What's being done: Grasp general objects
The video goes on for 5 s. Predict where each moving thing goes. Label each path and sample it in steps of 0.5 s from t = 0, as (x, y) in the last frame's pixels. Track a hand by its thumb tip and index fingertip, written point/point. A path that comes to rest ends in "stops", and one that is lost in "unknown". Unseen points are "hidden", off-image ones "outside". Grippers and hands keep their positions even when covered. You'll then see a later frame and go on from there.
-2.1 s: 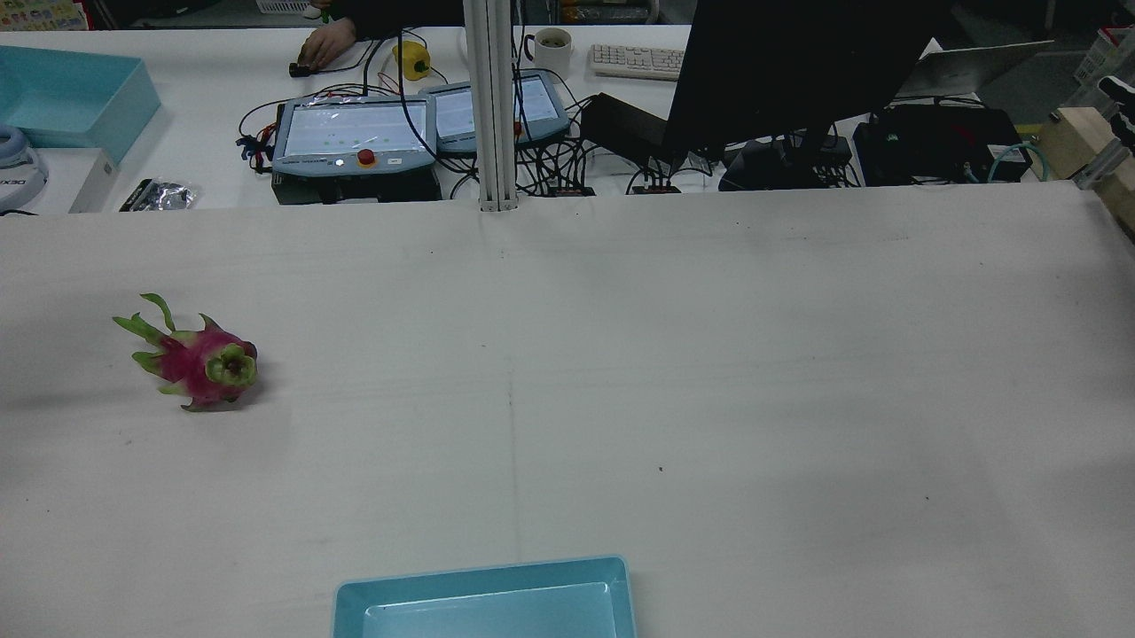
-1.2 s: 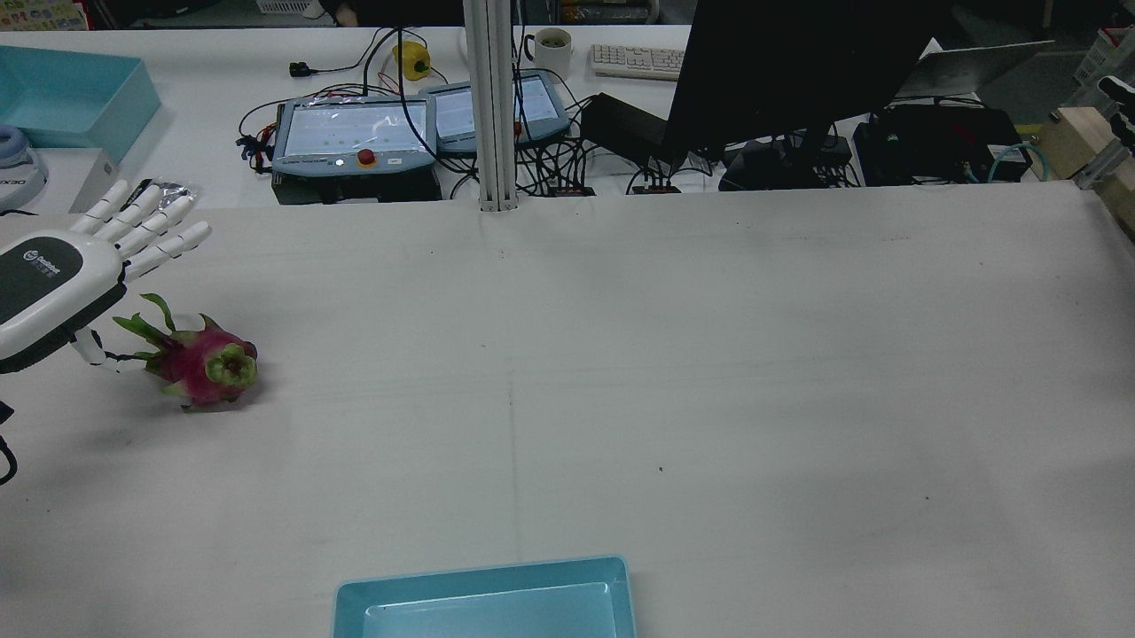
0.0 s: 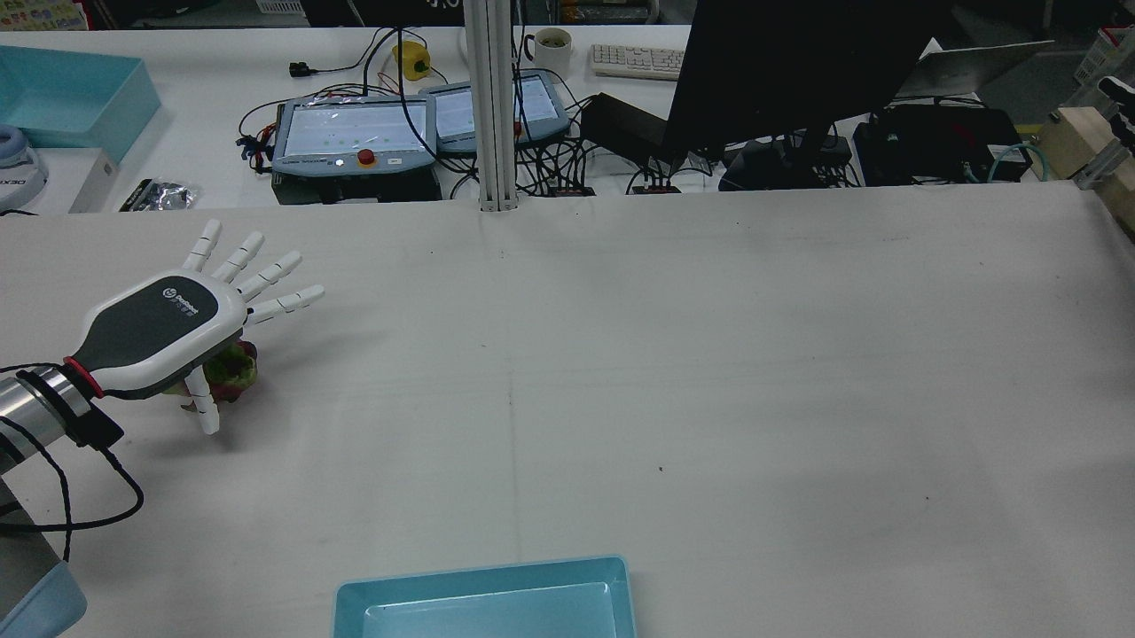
pink dragon fruit: (204, 363) (204, 363) (204, 363) (204, 363) (207, 363) (205, 362) (201, 362) (229, 347) (274, 356) (317, 375) (355, 421)
white five-fingered robot hand: (213, 431)/(323, 291) (227, 434)/(335, 298) (216, 433)/(319, 296) (205, 434)/(306, 298) (214, 430)/(294, 305) (218, 404)/(251, 338) (222, 404)/(239, 335) (258, 383)/(271, 319) (304, 386)/(317, 325) (332, 404)/(364, 349) (352, 455)/(406, 401)

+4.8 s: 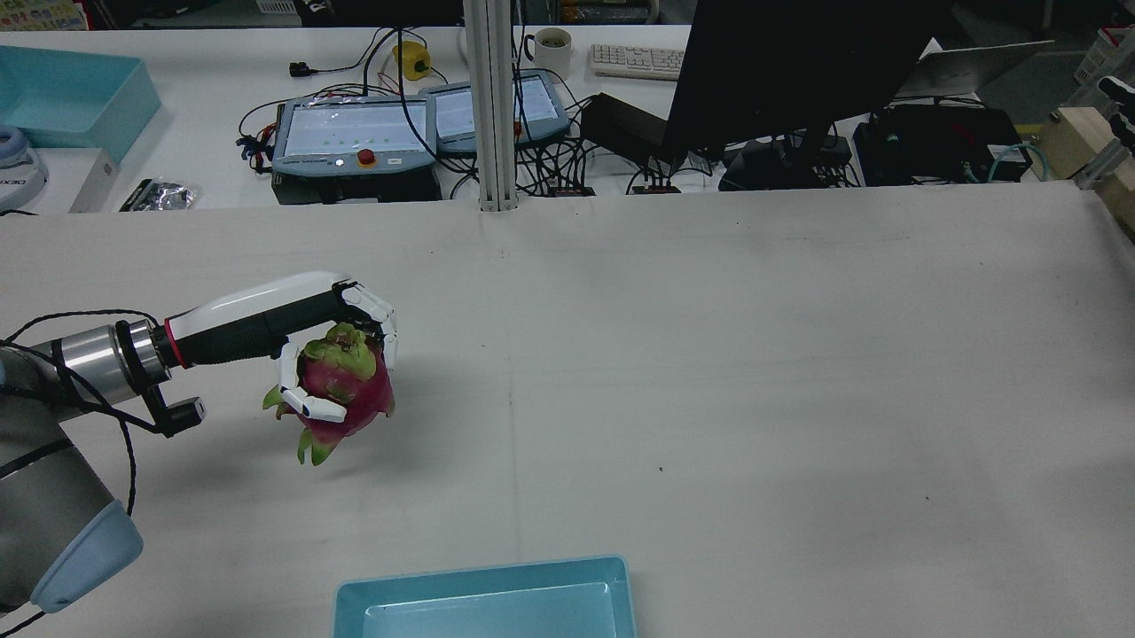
pink dragon fruit: (340, 385) (374, 466) (470, 552) (549, 573) (534, 593) (514, 614) (493, 634) (468, 636) stops
white five-fingered robot hand: (342, 416)/(390, 363) (365, 504)/(427, 449) (456, 598)/(525, 543) (530, 626)/(606, 569) (484, 630)/(597, 557) (431, 633)/(583, 542) (378, 636)/(569, 528) (354, 449)/(486, 331) (241, 294)/(343, 187) (151, 202)/(234, 96) outside

